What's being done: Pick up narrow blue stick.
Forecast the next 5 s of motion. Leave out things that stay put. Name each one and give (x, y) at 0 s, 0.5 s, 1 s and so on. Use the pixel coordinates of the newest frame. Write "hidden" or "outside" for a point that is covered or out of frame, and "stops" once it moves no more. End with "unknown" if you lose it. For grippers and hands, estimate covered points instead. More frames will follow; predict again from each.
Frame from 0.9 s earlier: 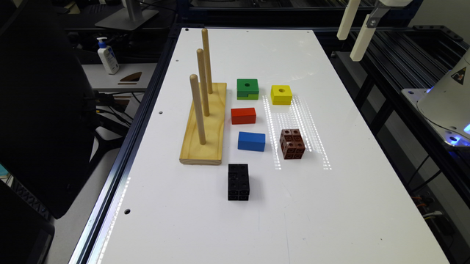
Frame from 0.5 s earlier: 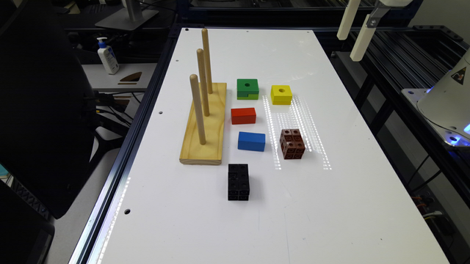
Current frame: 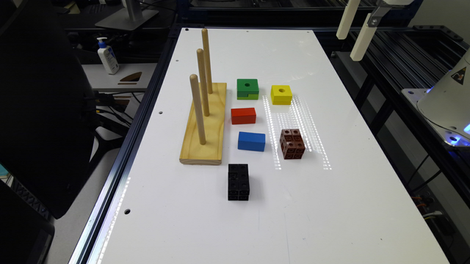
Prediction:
gripper: (346, 45) (339, 47) (324, 52) (312, 54) (301, 60) (288, 68) (285, 71) (280, 80) (275, 94) (273, 108) (268, 117)

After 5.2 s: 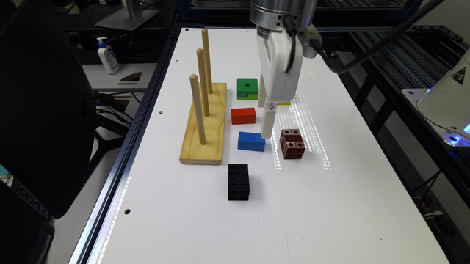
blue rectangular block: (251, 142) (251, 142) (251, 142) (251, 142) (251, 142) (251, 142) (251, 142) (252, 142) (252, 136) (252, 123) (255, 111)
gripper: (266, 115) (263, 122) (262, 129) (260, 132) (259, 132) (251, 137) (250, 140) (250, 140) (250, 138) (251, 122) (253, 106)

